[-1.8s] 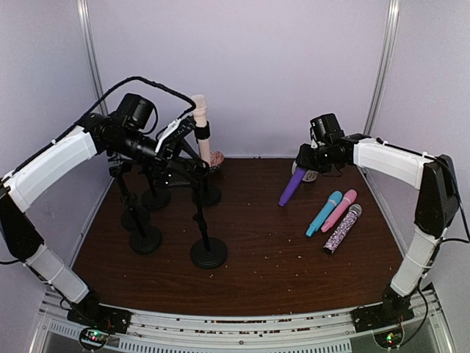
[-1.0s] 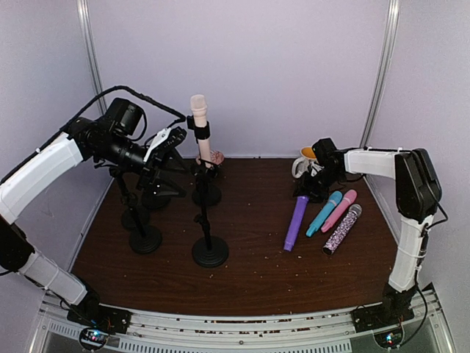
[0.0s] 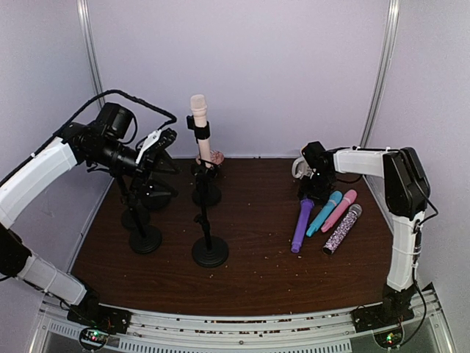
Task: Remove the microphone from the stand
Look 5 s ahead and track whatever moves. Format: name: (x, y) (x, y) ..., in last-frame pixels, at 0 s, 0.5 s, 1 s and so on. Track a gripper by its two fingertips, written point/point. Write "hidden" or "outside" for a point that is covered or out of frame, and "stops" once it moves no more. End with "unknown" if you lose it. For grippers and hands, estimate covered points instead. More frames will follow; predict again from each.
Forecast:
black microphone stand with forked clip: (206, 219) (206, 219) (206, 219) (206, 219) (206, 219) (206, 219) (206, 219) (207, 217) (212, 210) (214, 207) (215, 207)
robot's left gripper: (180, 172)/(177, 194) (171, 165)/(170, 186) (166, 169)/(166, 187) (170, 167)/(169, 184) (173, 165)/(172, 180) (173, 165)/(171, 180) (171, 164)/(170, 180) (171, 166)/(169, 182) (175, 168)/(172, 184) (196, 175)/(194, 188) (197, 188)/(198, 198)
robot's right gripper: (301, 198)/(315, 203) (289, 169)/(317, 175) (227, 219)/(257, 204) (204, 235)/(225, 223) (196, 197)/(224, 185) (196, 155)/(220, 144) (194, 173)/(210, 160) (201, 168)/(207, 162) (207, 164)/(207, 154) (214, 153)/(222, 129) (227, 181)/(239, 172)

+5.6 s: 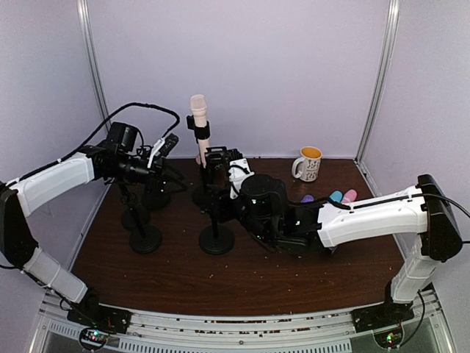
black microphone stand with forked clip: (215, 207) (214, 206) (213, 205) (209, 198) (212, 200) (222, 206) stops
robot's left gripper: (185, 179)/(187, 189) (174, 169)/(176, 180) (169, 166)/(172, 178) (168, 166)/(171, 178) (167, 166)/(170, 178) (165, 165)/(168, 178) (163, 163)/(166, 178) (145, 148)/(156, 167) (134, 147)/(148, 166) (135, 150)/(148, 169) (136, 151)/(149, 170)
robot's right gripper: (209, 187)/(225, 183) (201, 172)/(217, 168) (203, 169)/(211, 167) (199, 163)/(203, 159) (199, 170)/(199, 165) (214, 195)/(212, 178) (237, 178)/(248, 153) (267, 146)/(278, 156) (226, 209)/(234, 225) (206, 213)/(209, 227) (209, 218)/(210, 224)

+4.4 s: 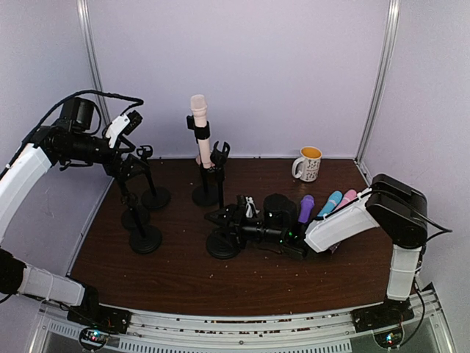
black microphone stand with forked clip: (222, 206) (222, 206) (227, 207) (228, 207) (232, 206) (235, 204) stops
robot's left gripper: (135, 149)/(148, 168) (136, 151)/(149, 170) (137, 151)/(149, 171) (139, 159)/(150, 178) (141, 160)/(152, 178) stops
robot's right gripper: (207, 216)/(211, 231) (209, 218)/(210, 224) (216, 223)/(217, 225) (218, 225)/(219, 228) (225, 226)/(228, 227) (236, 225)/(239, 225) (228, 223)/(250, 223) (232, 220)/(241, 231) (232, 221)/(241, 228) (231, 219)/(241, 219) (237, 221)/(246, 220)

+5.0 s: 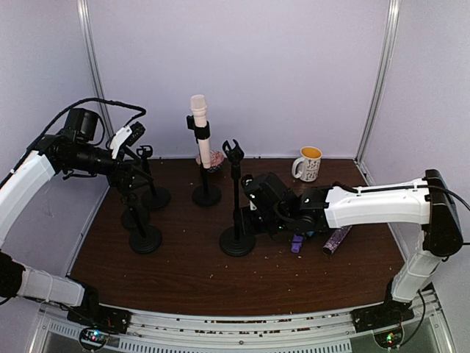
robot's right gripper: (236, 222)/(245, 220) (239, 221)/(242, 220) (237, 219)/(240, 219) (238, 216)/(240, 214) (246, 214)/(247, 212) (235, 215)/(245, 199) (254, 205)/(278, 198) (240, 217)/(250, 227) (242, 206)/(247, 216) (242, 209)/(244, 214) (243, 210)/(244, 212)

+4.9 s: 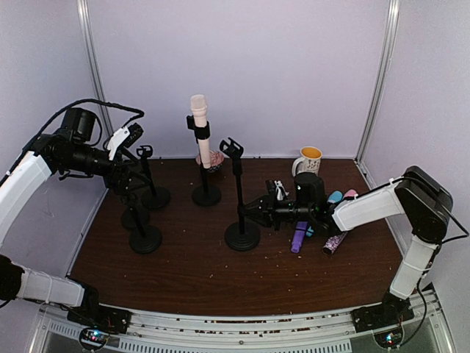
black microphone stand with forked clip: (240, 199) (242, 197) (243, 194) (244, 192) (248, 190) (253, 194) (253, 202) stops
robot's left gripper: (139, 164)/(149, 183) (139, 164)/(149, 183) (140, 164)/(149, 182) (140, 164)/(149, 183) (142, 163)/(151, 181) (143, 163)/(152, 180) (142, 162)/(151, 180) (140, 162)/(149, 181) (134, 159)/(144, 177) (121, 145)/(133, 162) (122, 148)/(134, 165)
robot's right gripper: (243, 209)/(244, 212) (245, 211)/(247, 213) (248, 207)/(251, 207) (249, 204)/(253, 204) (249, 204)/(252, 203) (267, 221)/(284, 211) (272, 196)/(296, 193) (250, 193)/(273, 187) (253, 189)/(256, 188) (213, 170)/(215, 169) (231, 164)/(260, 156)

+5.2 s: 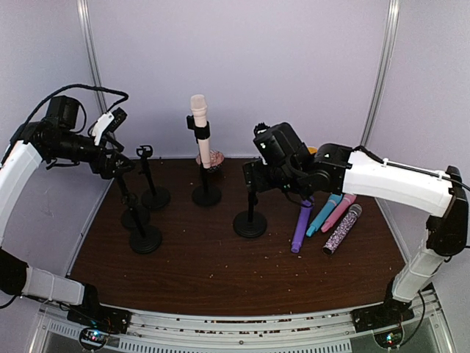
black microphone stand with forked clip: (250, 204) (250, 204) (250, 202) (242, 198) (201, 199) (181, 201) stops
cream microphone: (201, 130) (201, 130) (201, 130) (201, 130) (201, 130) (201, 130) (201, 130) (201, 130) (201, 130) (203, 130) (217, 132)
black microphone stand with wraparound clamp: (204, 166) (204, 166) (204, 166) (204, 166) (204, 166) (204, 166) (204, 166) (204, 166) (204, 166) (206, 167) (221, 174)
robot's right gripper: (246, 173)/(275, 165) (242, 191)/(264, 182) (247, 188)/(253, 186) (234, 184)/(240, 181) (187, 172)/(193, 170) (167, 176)/(174, 173) (180, 179)/(202, 170) (194, 126)/(221, 118) (193, 136)/(212, 128) (196, 130)/(208, 125) (213, 130)/(225, 125)

